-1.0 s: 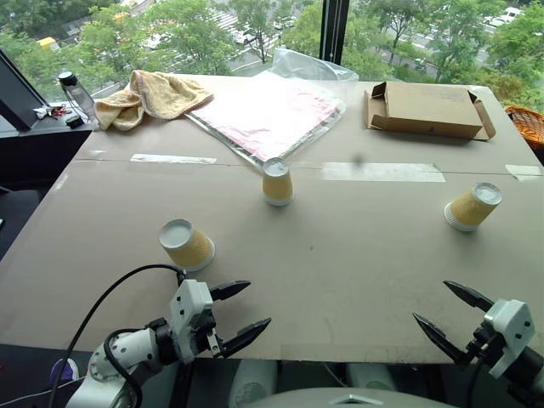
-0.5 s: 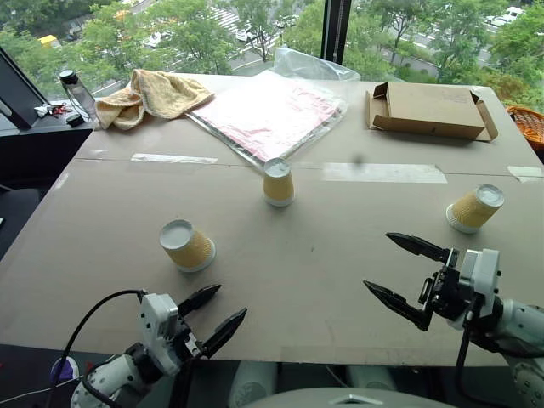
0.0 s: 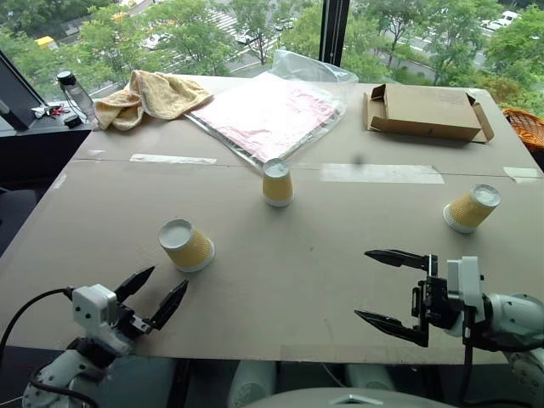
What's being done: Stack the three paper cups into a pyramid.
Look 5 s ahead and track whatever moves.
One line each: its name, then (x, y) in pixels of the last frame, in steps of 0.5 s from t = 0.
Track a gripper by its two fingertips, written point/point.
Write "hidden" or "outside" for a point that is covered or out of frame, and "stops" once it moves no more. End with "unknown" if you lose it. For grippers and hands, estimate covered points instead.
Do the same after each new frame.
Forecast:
yellow paper cup: (187, 246) (200, 239) (257, 232) (345, 219) (361, 227) stops
yellow paper cup: (278, 182) (278, 182) (278, 182) (278, 182) (278, 182) (278, 182) (278, 182) (295, 200) (312, 218) (321, 227) (323, 229)
left gripper: (156, 266)/(189, 280) (195, 219)/(216, 232) (267, 202)/(280, 225) (360, 194)/(372, 216) (377, 201)/(392, 234) (299, 185)/(319, 213) (253, 173)/(278, 192) (282, 186)/(301, 207) (311, 198)/(323, 222) (325, 204)/(336, 233) (329, 207)/(340, 242)
right gripper: (364, 253)/(354, 310) (370, 254)/(356, 308) (383, 251)/(360, 298) (426, 271)/(389, 306) (435, 269)/(394, 302) (416, 240)/(381, 277) (418, 224)/(389, 269) (422, 228)/(391, 270) (427, 231)/(392, 271) (430, 231)/(393, 270) (436, 230)/(397, 267)

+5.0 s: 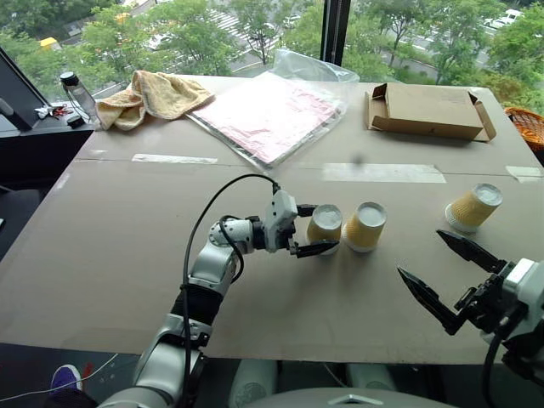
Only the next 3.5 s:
yellow paper cup: (473, 207) (473, 207) (473, 207) (469, 196) (369, 166) (365, 180) (360, 194) (359, 200)
left gripper: (329, 207)/(340, 242) (297, 209)/(307, 246) (320, 206)/(324, 254) (315, 209)/(324, 258) (247, 217)/(255, 252) (242, 210)/(250, 242) (237, 203)/(246, 233) (245, 202)/(258, 228)
right gripper: (436, 230)/(397, 267) (505, 201)/(456, 213) (493, 186)/(462, 188) (493, 178)/(462, 184) (383, 139)/(357, 161) (376, 150)/(350, 180) (369, 161)/(343, 198) (377, 164)/(351, 207)

